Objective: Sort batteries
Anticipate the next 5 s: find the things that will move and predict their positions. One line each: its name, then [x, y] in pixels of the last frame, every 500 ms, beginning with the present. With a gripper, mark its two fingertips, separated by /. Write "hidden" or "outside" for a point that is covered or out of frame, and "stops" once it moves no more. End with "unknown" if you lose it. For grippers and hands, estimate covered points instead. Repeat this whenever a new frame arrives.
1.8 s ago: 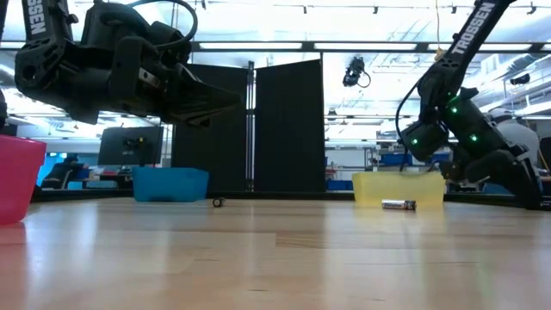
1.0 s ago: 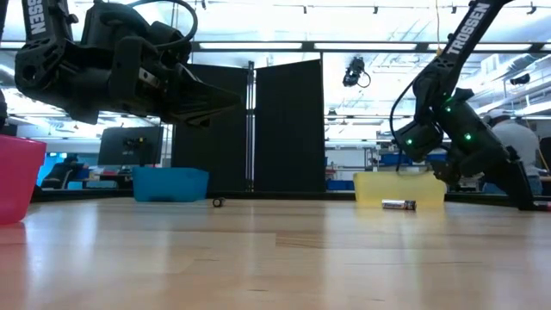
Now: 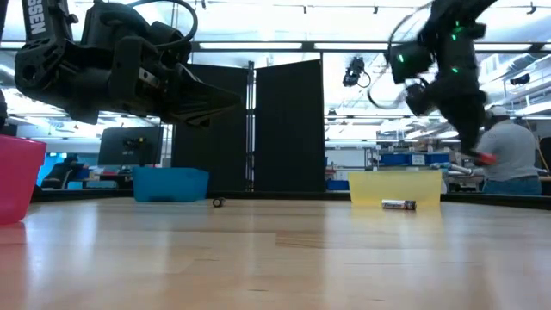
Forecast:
red and black battery: [480, 157] [416, 168] hidden hidden hidden [377, 168] [372, 167] hidden hidden hidden hidden
robot's right gripper: [472, 154]/[474, 156] [413, 167]/[416, 167] [408, 184]/[411, 183] [397, 178]/[400, 177] [390, 177]/[393, 177] [374, 171]/[377, 172] [371, 160]/[373, 160] [374, 186]/[376, 186] [374, 197]/[377, 197] [378, 197]/[386, 195] [369, 146]/[376, 147]

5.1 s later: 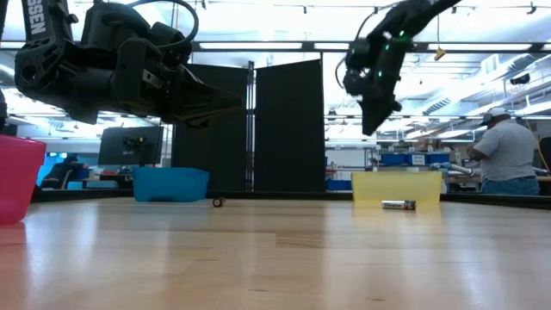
copper and black battery: [219, 202] [219, 202] [219, 202] [219, 202] [219, 202] [226, 202] [211, 156] [186, 142] hidden hidden hidden
robot's left gripper: [242, 102]/[242, 102] [246, 111]/[246, 110] [248, 154]/[249, 153] [221, 180]/[233, 178] [211, 205]/[228, 207] [219, 211]/[221, 212] [209, 157]/[211, 157] [181, 135]/[183, 135] [167, 170]/[169, 170] [174, 189]/[177, 190] [173, 191]/[179, 193]
robot's right gripper: [363, 135]/[368, 136] [345, 125]/[345, 126] [344, 124]/[344, 124] [346, 126]/[346, 126] [344, 122]/[344, 122] [344, 122]/[344, 122] [342, 112]/[342, 112] [339, 107]/[339, 108] stops

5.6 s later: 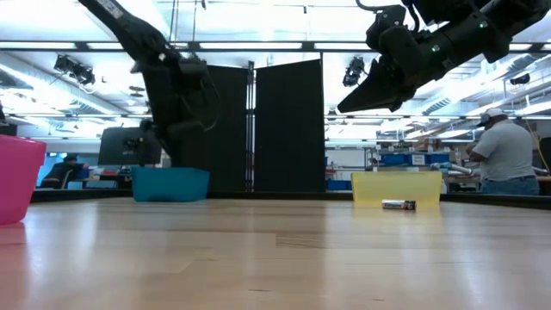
silver and black battery: [399, 205] [399, 205] [399, 205] [399, 205] [399, 205] [399, 205] [391, 199] [337, 97] [315, 45] [320, 20] [320, 19]
robot's left gripper: [178, 165]/[178, 165] [206, 127]/[206, 127] [220, 79]/[220, 78] [219, 86]/[218, 82] [242, 109]/[241, 104] [252, 104]/[252, 98] [254, 96]/[252, 89] [257, 74]/[256, 66] [285, 36]/[284, 25] [318, 31]/[318, 14] [315, 22]/[316, 6]
robot's right gripper: [338, 109]/[338, 109] [370, 147]/[370, 147] [403, 186]/[406, 186] [405, 203]/[408, 203] [410, 208]/[412, 208] [404, 207]/[403, 205] [395, 209]/[395, 208] [337, 103]/[337, 106] [315, 47]/[314, 51] [317, 23]/[316, 27] [318, 20]/[317, 25]

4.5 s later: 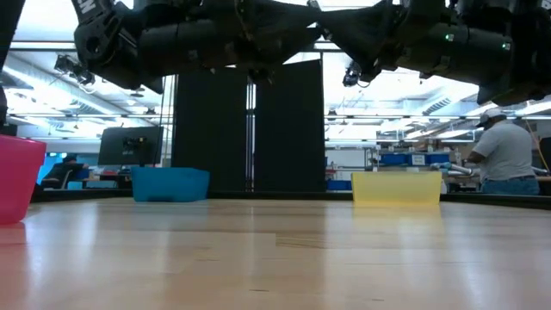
silver and black battery: [320, 20] [320, 19] [318, 20] [315, 13] [316, 13] [309, 13] [246, 8] [164, 22] hidden hidden hidden
robot's left gripper: [318, 31]/[318, 14] [315, 22]/[316, 6] [304, 10]/outside outside outside outside outside [113, 39]/[104, 32] outside outside outside
robot's right gripper: [317, 23]/[316, 27] [318, 20]/[317, 25] [317, 21]/[316, 25] [314, 11]/[313, 16] [314, 11]/[313, 15] [309, 31]/[309, 42] [304, 68]/[308, 75] [305, 98]/[305, 98] [306, 106]/[306, 106] stops

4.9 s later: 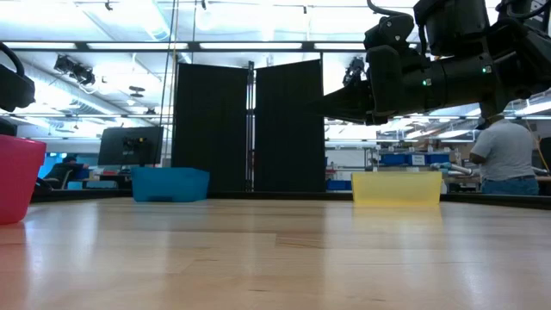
robot's left gripper: outside outside outside outside [100, 82]/[100, 82] [197, 84]/[196, 84] [196, 53]/[195, 53] [165, 65]/[165, 64] [144, 83]/[144, 83] [150, 87]/[150, 87] [151, 89]/[150, 88]
robot's right gripper: [306, 108]/[306, 109] [306, 109]/[306, 109] [306, 109]/[306, 109] [306, 109]/[306, 109] [306, 109]/[306, 109] [319, 111]/[319, 112] [348, 107]/[348, 107] [349, 109]/[349, 109] [350, 111]/[350, 111] [375, 95]/[374, 96] [391, 106]/[391, 106]

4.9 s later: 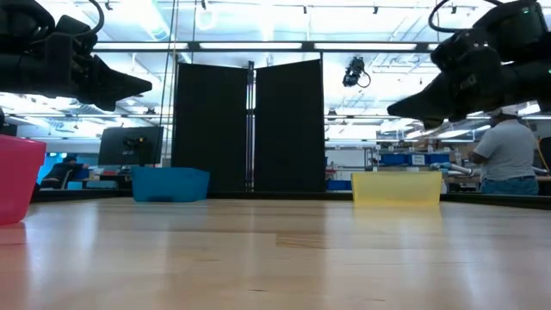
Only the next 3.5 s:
robot's right gripper: [387, 111]/[386, 111] [413, 101]/[413, 101] [418, 99]/[418, 100] [420, 112]/[420, 112] [420, 121]/[421, 122] stops

